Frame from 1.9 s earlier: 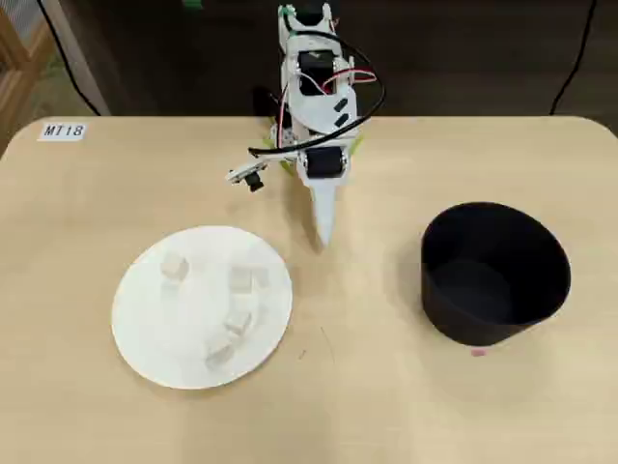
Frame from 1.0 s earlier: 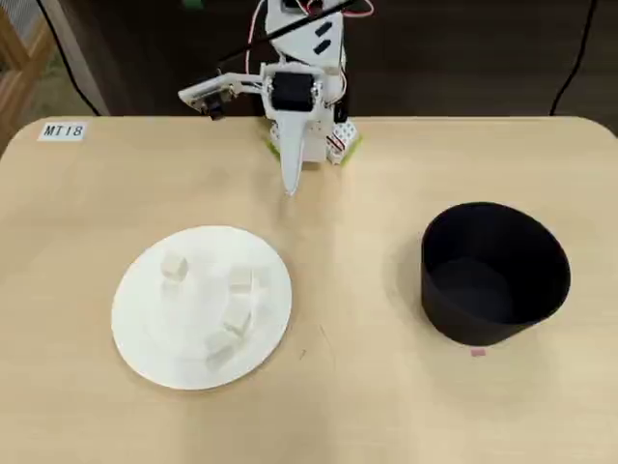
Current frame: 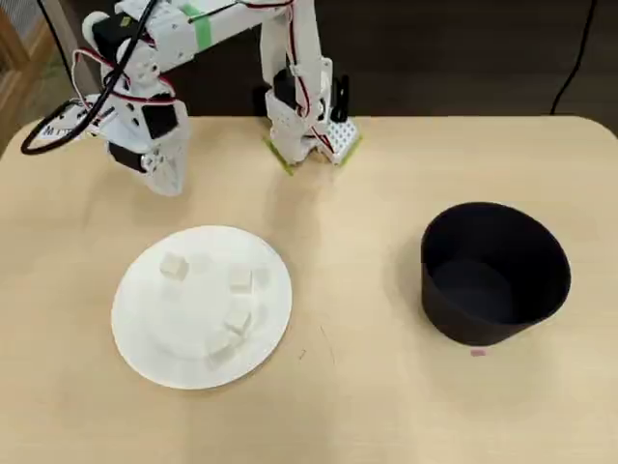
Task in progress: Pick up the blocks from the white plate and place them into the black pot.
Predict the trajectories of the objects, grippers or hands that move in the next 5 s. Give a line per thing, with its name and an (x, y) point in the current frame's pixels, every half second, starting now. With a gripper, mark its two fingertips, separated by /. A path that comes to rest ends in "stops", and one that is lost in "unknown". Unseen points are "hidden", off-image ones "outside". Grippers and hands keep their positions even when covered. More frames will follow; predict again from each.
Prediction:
small white cube: (174, 267) (174, 267) (174, 267) (174, 267) (177, 266) (179, 271) (350, 243) (491, 224) (488, 297) (462, 299) (456, 296)
gripper: (175, 191)/(175, 191) (174, 221)/(155, 242) (189, 230)/(154, 279) (184, 240)/(154, 288) (182, 253)/(172, 269) (180, 266)/(172, 278) (279, 273)/(273, 279) (488, 223)/(502, 225) (480, 252)/(514, 258) (359, 238)/(360, 238) (251, 252)/(251, 252)

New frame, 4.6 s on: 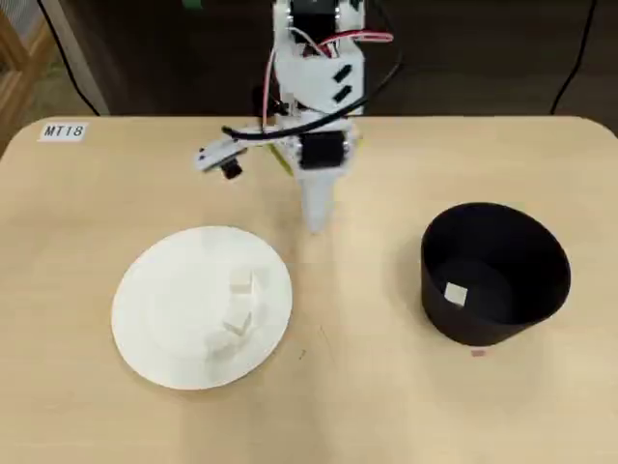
small white cube: (219, 347) (219, 347) (219, 347) (219, 347) (219, 347) (213, 343) (269, 314) (412, 270) (501, 273) (491, 313) (484, 305)
gripper: (317, 233)/(317, 233) (245, 260)/(245, 260) (223, 300)/(223, 302) (204, 316)/(211, 349) (215, 333)/(226, 361) (209, 334)/(212, 347) (224, 318)/(227, 328) (488, 244)/(501, 246) (507, 267)/(522, 270) (481, 275)/(497, 279) (238, 269)/(238, 269)

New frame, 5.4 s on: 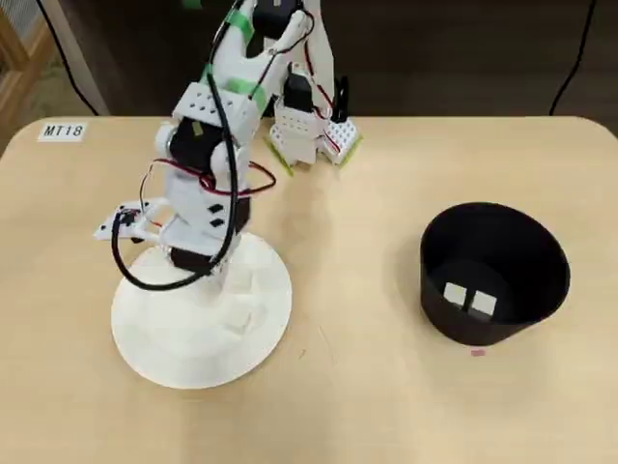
small white cube: (484, 305) (484, 305) (484, 305) (484, 305) (484, 305) (484, 305) (484, 305) (482, 304) (475, 301) stops
small white cube: (238, 320) (238, 320) (237, 320) (240, 319) (260, 307) (323, 286) (454, 253) (509, 290) (507, 303) stops
gripper: (213, 291)/(213, 291) (251, 293)/(236, 328) (249, 293)/(227, 334) (243, 306)/(226, 335) (230, 325)/(223, 337) (412, 270)/(420, 269) (497, 245)/(512, 244) (492, 256)/(537, 252) (382, 255)/(382, 255) (247, 239)/(247, 239) (248, 257)/(248, 257)

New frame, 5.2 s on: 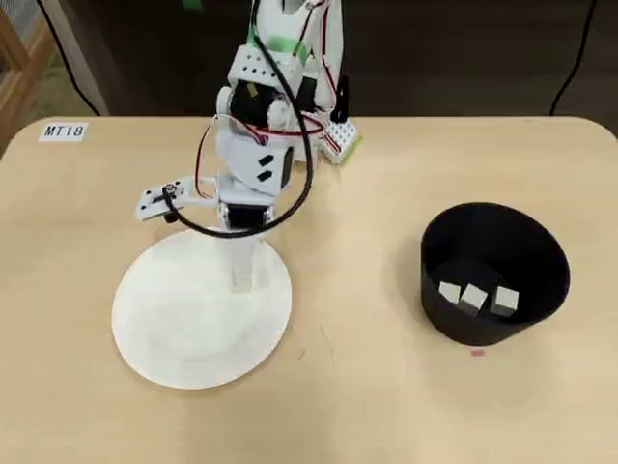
small white cube: (472, 300) (472, 300) (472, 300) (472, 300) (472, 300) (472, 300) (477, 305) stops
small white cube: (240, 280) (240, 280) (241, 278) (330, 255) (419, 232) (508, 209) (491, 261) (478, 285) (481, 278) stops
gripper: (238, 269)/(238, 282) (239, 263)/(239, 293) (239, 269)/(239, 286) (223, 281)/(222, 289) (346, 242)/(349, 233) (507, 215)/(519, 207) (482, 260)/(494, 258) (476, 261)/(514, 256) (333, 253)/(333, 253) (318, 229)/(318, 229) (320, 237)/(320, 237)

